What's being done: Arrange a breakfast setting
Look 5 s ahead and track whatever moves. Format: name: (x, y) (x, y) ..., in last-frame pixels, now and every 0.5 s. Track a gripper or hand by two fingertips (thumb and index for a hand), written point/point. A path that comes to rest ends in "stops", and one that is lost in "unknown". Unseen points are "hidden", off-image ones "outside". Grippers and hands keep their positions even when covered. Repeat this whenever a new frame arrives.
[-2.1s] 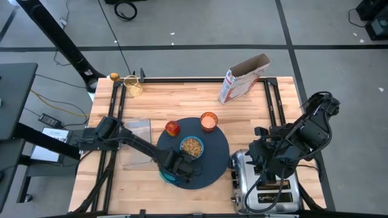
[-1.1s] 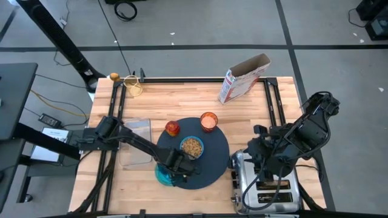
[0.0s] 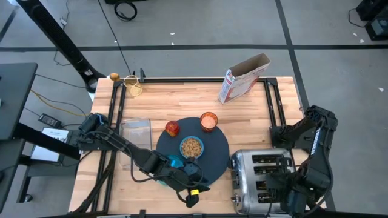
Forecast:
slice of toast: hidden hidden hidden hidden hidden (226, 168) (194, 188) (176, 183) (172, 174) stops
robot's left gripper: (208, 182)/(210, 189) (208, 183)/(209, 190) (209, 181)/(210, 188) (204, 180)/(205, 188) (196, 178)/(196, 186) (181, 163)/(179, 171) (169, 145)/(170, 153) (166, 149)/(167, 157) stops
robot's right gripper: (279, 191)/(278, 181) (278, 194)/(277, 187) (277, 189)/(276, 185) (279, 188)/(279, 188) (269, 187)/(269, 186) (232, 168)/(232, 168) (198, 189)/(198, 188) (180, 184)/(179, 184) (174, 174)/(174, 174) (173, 172)/(173, 171) (174, 172)/(171, 169)

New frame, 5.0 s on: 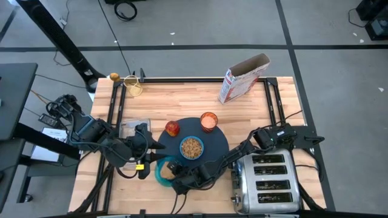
human hand: outside outside outside outside outside outside outside outside (111, 211)/(98, 207) (110, 214)/(92, 203) (107, 214)/(93, 201)
robot's left gripper: (166, 148)/(167, 155) (166, 148)/(167, 155) (170, 149)/(170, 157) (163, 152)/(165, 160) (159, 118)/(165, 121) (143, 86)/(151, 84) (138, 76)/(145, 74) (141, 65)/(147, 64) (130, 67)/(134, 71) (119, 76)/(123, 81) (122, 79)/(125, 85)
robot's right gripper: (174, 172)/(171, 169) (176, 176)/(172, 171) (178, 179)/(173, 173) (194, 178)/(190, 169) (224, 167)/(222, 154) (248, 133)/(246, 120) (270, 97)/(270, 85) (264, 95)/(265, 83) (254, 102)/(257, 92) stops

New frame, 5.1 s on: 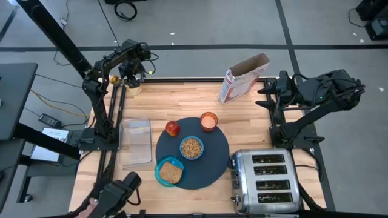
gold spoon: (124, 83) (124, 83) (124, 84) (124, 84) (124, 85) (126, 85) (128, 86) (130, 86) stops
translucent yellow cup: (133, 85) (133, 85) (133, 85) (133, 86) (133, 86) (135, 87) (137, 87) (139, 88) stops
human hand: (107, 214)/(93, 200) (109, 214)/(96, 200) (111, 213)/(98, 199) (112, 213)/(100, 198) (116, 214)/(103, 201) (120, 215)/(108, 204) (125, 215)/(112, 207) (122, 214)/(110, 207) (117, 212)/(106, 207) (113, 214)/(101, 208) (110, 216)/(98, 210)
robot's left gripper: (122, 79)/(124, 84) (121, 79)/(124, 85) (122, 80)/(124, 85) (125, 84)/(125, 85) (133, 81)/(136, 84) (135, 85)/(139, 87) (140, 87)/(141, 87) (144, 88)/(146, 89) (136, 76)/(141, 79) (133, 79)/(136, 83) (127, 84)/(130, 88)

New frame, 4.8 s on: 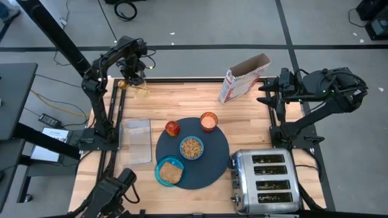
gold spoon: (132, 87) (132, 88) (132, 88) (132, 88) (132, 88) (132, 88) (131, 87) (130, 85) (127, 80) (131, 84) (157, 101)
robot's left gripper: (127, 82)/(131, 86) (127, 90)/(130, 93) (128, 86)/(131, 89) (129, 86)/(131, 87) (128, 88)/(130, 90) (128, 89)/(128, 90) (127, 88)/(128, 89) (126, 85)/(127, 86) (120, 79)/(121, 81) (124, 80)/(125, 81) (157, 88)/(157, 89)
robot's right gripper: (255, 99)/(257, 90) (255, 99)/(257, 90) (255, 99)/(257, 89) (255, 99)/(257, 89) (255, 99)/(257, 89) (255, 99)/(257, 89) (255, 99)/(257, 89) (255, 99)/(257, 89) (255, 99)/(257, 89) (250, 91)/(253, 81) (218, 106)/(220, 95)

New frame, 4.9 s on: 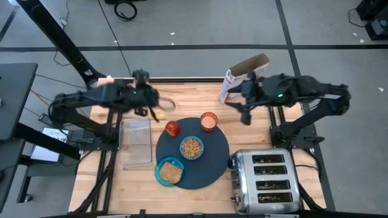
gold spoon: (151, 102) (181, 96) (181, 97) (181, 97) (181, 97) (182, 95) (197, 82) (204, 98) (203, 145) (215, 158) (215, 155)
robot's left gripper: (151, 86)/(151, 87) (174, 89)/(174, 90) (180, 92)/(179, 93) (180, 92)/(180, 93) (180, 92)/(180, 93) (181, 92)/(180, 95) (161, 79)/(165, 87) (126, 71)/(134, 78) (122, 72)/(129, 79) stops
robot's right gripper: (225, 103)/(227, 92) (193, 109)/(196, 98) (188, 105)/(190, 97) (187, 102)/(189, 96) (187, 101)/(188, 98) (187, 101)/(188, 100) (202, 83)/(203, 82) (202, 103)/(203, 102) (200, 151)/(201, 151) (211, 165)/(212, 165) (212, 160)/(213, 160)

